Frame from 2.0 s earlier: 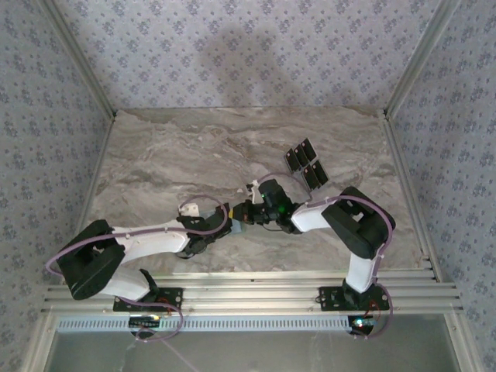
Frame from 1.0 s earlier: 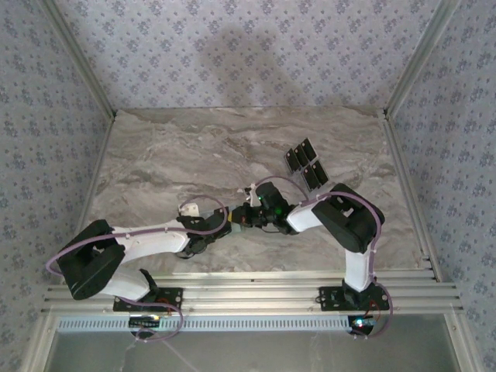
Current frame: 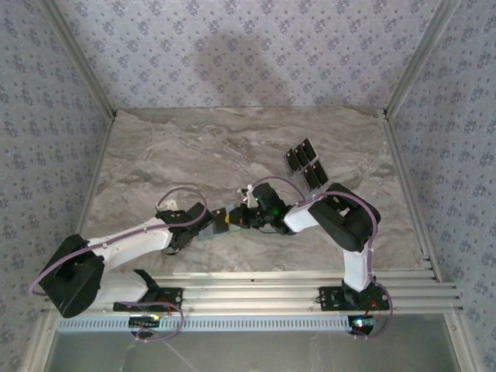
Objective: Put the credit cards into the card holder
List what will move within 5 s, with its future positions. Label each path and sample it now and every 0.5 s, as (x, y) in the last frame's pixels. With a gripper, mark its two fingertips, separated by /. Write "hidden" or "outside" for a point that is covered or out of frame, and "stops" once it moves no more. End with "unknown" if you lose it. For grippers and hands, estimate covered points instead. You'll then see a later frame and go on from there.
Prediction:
robot's left gripper: (156, 234)/(183, 224) (159, 238)/(186, 229) (160, 237)/(187, 229) (160, 236)/(187, 229) (160, 236)/(187, 229) (161, 236)/(187, 229) (161, 236)/(187, 229) (163, 232)/(189, 223) (165, 225)/(192, 217) (169, 223)/(196, 216) (173, 222)/(201, 216)
robot's right gripper: (227, 219)/(227, 219) (224, 220)/(224, 220) (217, 221)/(218, 221) (225, 213)/(229, 214) (221, 218)/(221, 218) (214, 219)/(215, 219) (214, 219)/(215, 219) (226, 216)/(228, 217) (237, 217)/(238, 217) (230, 212)/(231, 212) (235, 215)/(243, 214)

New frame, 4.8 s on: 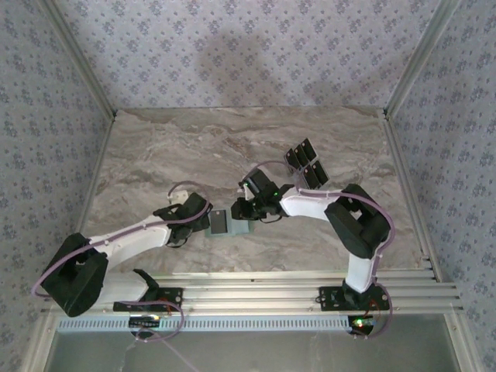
robot's left gripper: (172, 223)/(199, 216) (174, 222)/(201, 216) (175, 222)/(202, 215) (178, 222)/(205, 217) (194, 220)/(221, 218) (201, 223)/(228, 224) (199, 225)/(226, 226) (199, 225)/(226, 226) (199, 225)/(226, 226) (190, 223)/(218, 221) (173, 224)/(201, 218)
robot's right gripper: (233, 215)/(238, 215) (230, 209)/(240, 207) (234, 213)/(244, 210) (233, 216)/(242, 214) (230, 214)/(238, 214) (229, 214)/(238, 214) (230, 214)/(238, 215) (236, 215)/(245, 216) (232, 218)/(241, 219) (229, 218)/(238, 219) (210, 214)/(219, 215)

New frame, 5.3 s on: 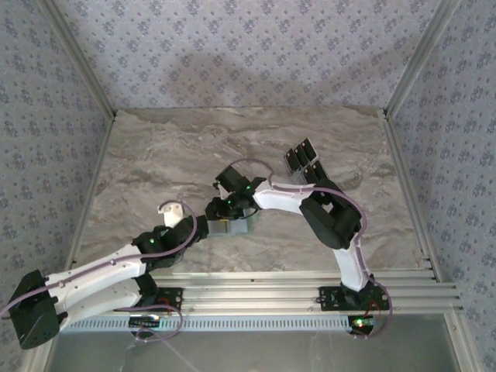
black credit card: (292, 160) (292, 160) (292, 160) (292, 160) (292, 160) (292, 160) (284, 160) (275, 159) (267, 164) (252, 184) (238, 205)
robot's left gripper: (171, 225)/(199, 218) (175, 225)/(203, 219) (181, 217)/(209, 212) (184, 216)/(212, 212) (184, 217)/(212, 213) (184, 217)/(212, 213) (186, 217)/(214, 213) (185, 217)/(213, 214) (185, 219)/(213, 219) (181, 224)/(209, 221) (181, 225)/(208, 221)
robot's right gripper: (209, 218)/(218, 218) (250, 158)/(260, 159) (287, 156)/(296, 155) (291, 159)/(299, 157) (292, 160)/(297, 158) (292, 159)/(296, 158) (293, 157)/(293, 157) (289, 138)/(290, 138) (261, 184)/(262, 184) (246, 208)/(246, 208) (237, 212)/(237, 212)

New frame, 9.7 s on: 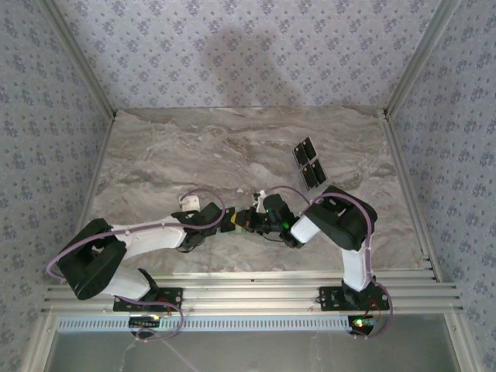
robot's left gripper: (177, 226)/(204, 221) (177, 226)/(204, 221) (175, 227)/(202, 221) (175, 227)/(202, 221) (175, 227)/(202, 221) (175, 227)/(202, 221) (175, 227)/(202, 221) (175, 227)/(202, 221) (175, 227)/(202, 221) (173, 227)/(201, 222) (164, 222)/(192, 216)
robot's right gripper: (232, 220)/(233, 220) (231, 219)/(231, 219) (233, 218)/(233, 218) (232, 217)/(233, 217) (230, 214)/(230, 214) (230, 215)/(230, 215) (229, 216)/(229, 217) (230, 219)/(230, 219) (227, 218)/(227, 218) (224, 218)/(225, 219) (220, 215)/(227, 219)

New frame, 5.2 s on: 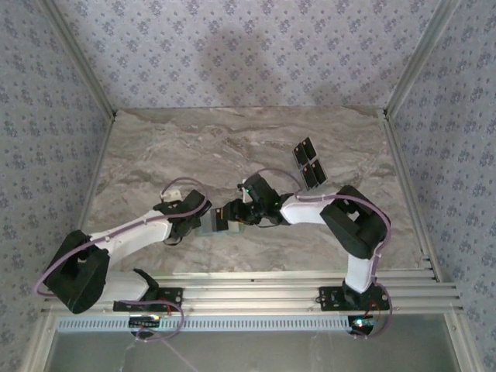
black credit card: (222, 219) (222, 219) (217, 220) (211, 220) (212, 220) (214, 219) stops
robot's right gripper: (223, 216)/(232, 218) (228, 211)/(229, 211) (226, 219)/(226, 219) (219, 220)/(220, 220) (216, 219)/(217, 219) (227, 220)/(228, 220) (235, 218)/(236, 218) (228, 215)/(229, 215) (229, 218)/(229, 218) (226, 218)/(226, 218) (222, 220)/(222, 220)

